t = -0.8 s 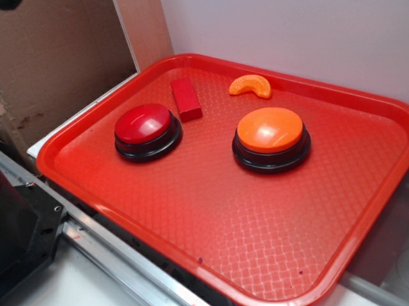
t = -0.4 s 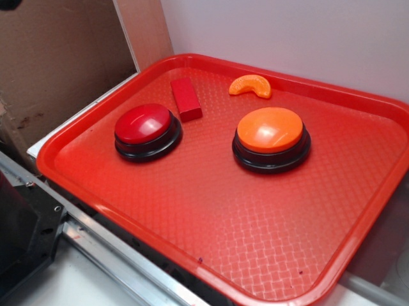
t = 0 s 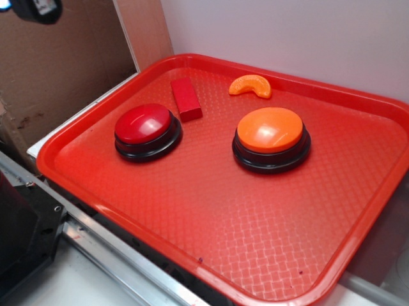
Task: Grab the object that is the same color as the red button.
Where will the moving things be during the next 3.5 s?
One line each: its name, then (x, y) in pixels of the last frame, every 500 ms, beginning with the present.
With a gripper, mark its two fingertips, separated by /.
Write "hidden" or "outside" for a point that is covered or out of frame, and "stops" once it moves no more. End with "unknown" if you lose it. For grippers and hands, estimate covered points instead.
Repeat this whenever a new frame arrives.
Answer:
red rectangular block: (186, 99) (186, 99) (186, 99) (186, 99) (185, 99) (181, 101) (169, 76) (149, 54)
red button with black base: (148, 133) (148, 133) (148, 133) (148, 133) (148, 133) (142, 137) (135, 142) (135, 142)
robot's right gripper: (15, 8)/(54, 17) (64, 33)/(114, 34) (118, 61)/(168, 53) (169, 86)/(213, 80) (173, 100)/(213, 95) (175, 103)/(204, 99) (167, 77)/(198, 77) (152, 45)/(186, 46)

